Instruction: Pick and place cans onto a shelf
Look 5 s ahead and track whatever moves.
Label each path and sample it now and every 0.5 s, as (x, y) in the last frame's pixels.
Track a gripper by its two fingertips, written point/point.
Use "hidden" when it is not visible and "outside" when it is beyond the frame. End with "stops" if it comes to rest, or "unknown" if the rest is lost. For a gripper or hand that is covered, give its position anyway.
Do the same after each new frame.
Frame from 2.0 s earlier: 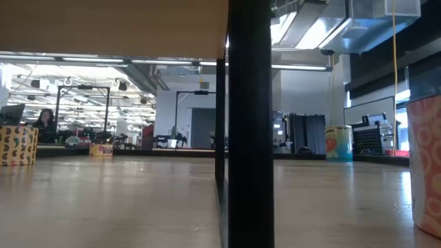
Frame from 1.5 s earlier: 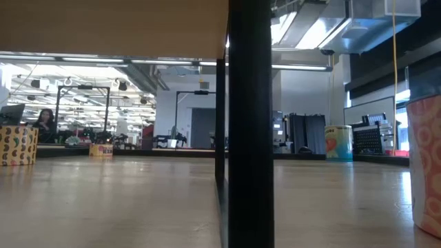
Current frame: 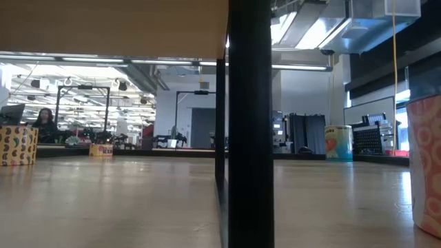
right gripper: outside outside outside outside outside outside outside outside outside (433, 65)/(440, 63) (430, 88)/(439, 87)

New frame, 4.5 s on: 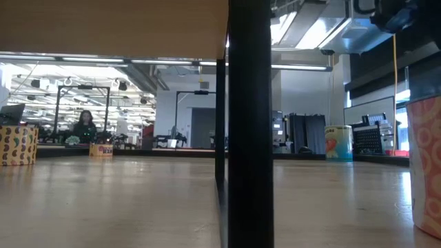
yellow-green carrots can: hidden hidden hidden hidden hidden (400, 119) (358, 94) hidden (210, 132) (208, 133) (206, 136)
right gripper: (433, 65)/(440, 63) (430, 88)/(439, 87) (427, 111)/(439, 111) (427, 122)/(437, 122) (426, 115)/(432, 115) (395, 87)/(400, 87) (310, 71)/(314, 71) (240, 89)/(245, 89) (227, 104)/(232, 104) (220, 111)/(225, 111) (215, 109)/(227, 110)

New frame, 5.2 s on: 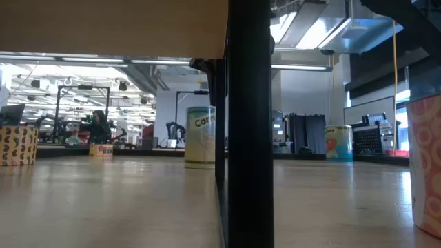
left gripper: outside outside outside outside outside outside (201, 99)/(208, 100) (199, 113)/(205, 112) (203, 114)/(206, 114) outside outside

